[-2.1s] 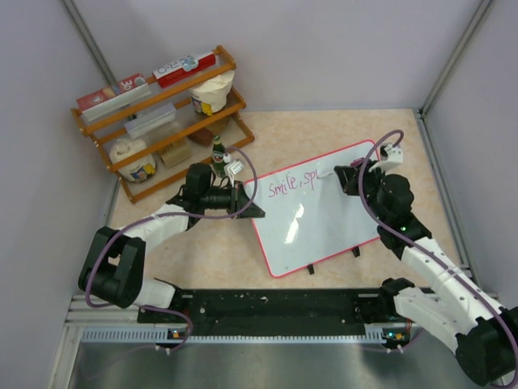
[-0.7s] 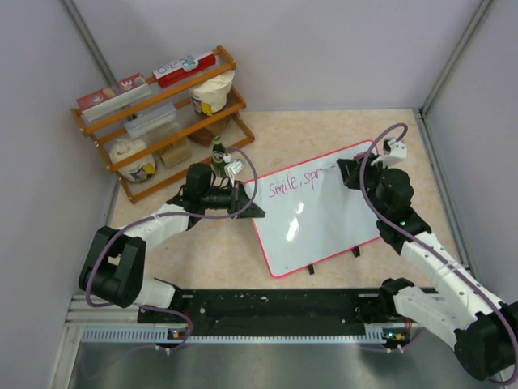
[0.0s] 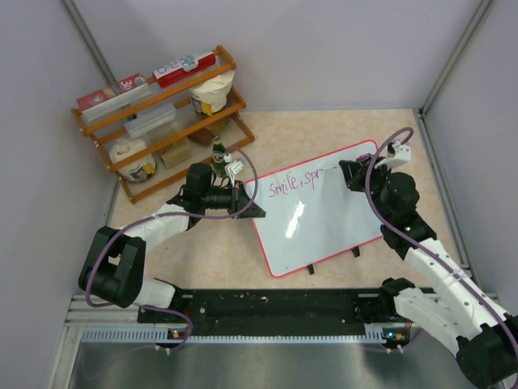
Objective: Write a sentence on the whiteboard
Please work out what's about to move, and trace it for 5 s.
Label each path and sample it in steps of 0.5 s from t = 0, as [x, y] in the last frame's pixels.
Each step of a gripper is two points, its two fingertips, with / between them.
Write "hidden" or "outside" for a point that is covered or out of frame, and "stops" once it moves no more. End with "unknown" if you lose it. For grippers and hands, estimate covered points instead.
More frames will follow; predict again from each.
white marker with magenta cap: [346, 163] [344, 166] [346, 165] [347, 164] [345, 164] [345, 165] [346, 168] [350, 166] [357, 162] stops
robot's right gripper: [344, 161]/[344, 161] [342, 165]/[342, 165] [346, 164]/[346, 164] [346, 161]/[346, 161] [342, 162]/[342, 162] [342, 167]/[342, 167] [344, 167]/[345, 167] [348, 165]/[348, 165] [359, 159]/[360, 159] [352, 156]/[352, 156] [352, 157]/[352, 157]

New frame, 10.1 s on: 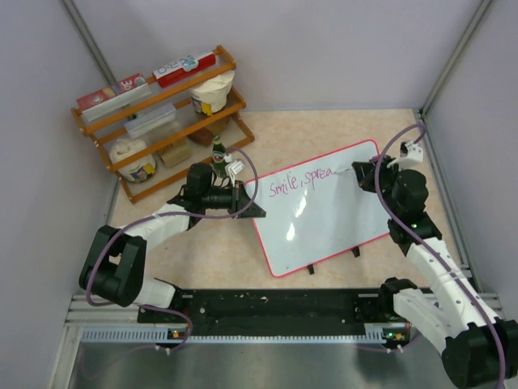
white marker with magenta cap: [358, 165] [360, 159] [358, 160] [357, 163] [358, 164] [361, 154] [359, 150] [358, 155] [358, 163] [361, 163] [364, 162]
robot's right gripper: [357, 163]/[357, 163] [359, 158]/[359, 158] [356, 158]/[356, 158] [355, 163]/[355, 163] [358, 162]/[358, 162] [360, 153]/[360, 153] [357, 147]/[357, 147] [357, 153]/[357, 153] [357, 161]/[358, 161] [359, 164]/[359, 164] [362, 157]/[362, 157]

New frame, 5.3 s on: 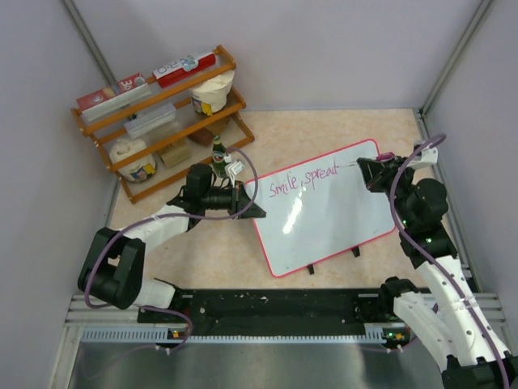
white marker with magenta cap: [366, 161] [361, 168] [356, 175] [338, 185] [318, 195] [305, 206] [306, 203] [305, 202] [306, 205] [307, 208] [305, 210]
robot's right gripper: [362, 158]/[362, 158] [357, 170]/[357, 170] [354, 174]/[354, 174] [332, 183]/[332, 183] [313, 192]/[313, 192] [300, 205]/[300, 205] [302, 199]/[302, 199] [301, 200]/[301, 200] [303, 203]/[303, 203] [304, 207]/[305, 207] [300, 209]/[300, 209]

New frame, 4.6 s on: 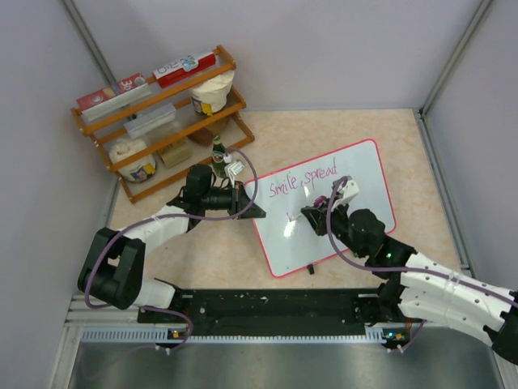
white marker with magenta cap: [308, 209] [304, 211] [306, 203] [306, 199] [309, 197] [309, 200] [309, 202] [311, 203] [312, 203] [312, 200] [312, 197]
robot's right gripper: [304, 208]/[304, 208] [300, 209]/[300, 209] [302, 201]/[302, 201] [302, 197]/[302, 197] [306, 194]/[307, 194] [305, 197]/[306, 197] [305, 199]/[305, 199] [309, 203]/[309, 203] [310, 199]/[310, 199] [309, 195]/[309, 195] [308, 194]/[308, 194]

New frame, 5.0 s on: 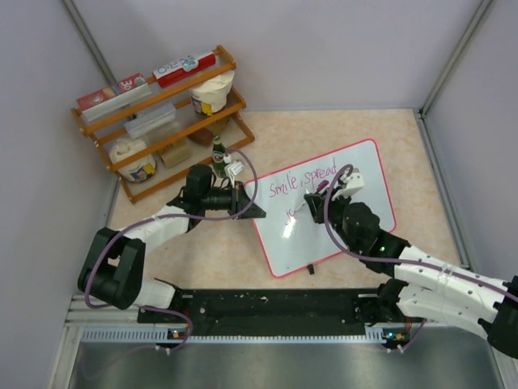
white marker with magenta cap: [312, 197] [309, 196] [310, 194] [314, 192] [315, 196] [318, 199] [320, 194] [320, 192] [320, 195] [319, 203] [319, 207]
robot's right gripper: [308, 194]/[308, 194] [305, 193]/[305, 193] [307, 191]/[307, 191] [311, 189]/[311, 189] [312, 195]/[312, 195] [315, 197]/[315, 197] [317, 192]/[317, 192] [317, 189]/[317, 189] [317, 193]/[317, 193] [317, 200]/[317, 200] [315, 207]/[315, 207]

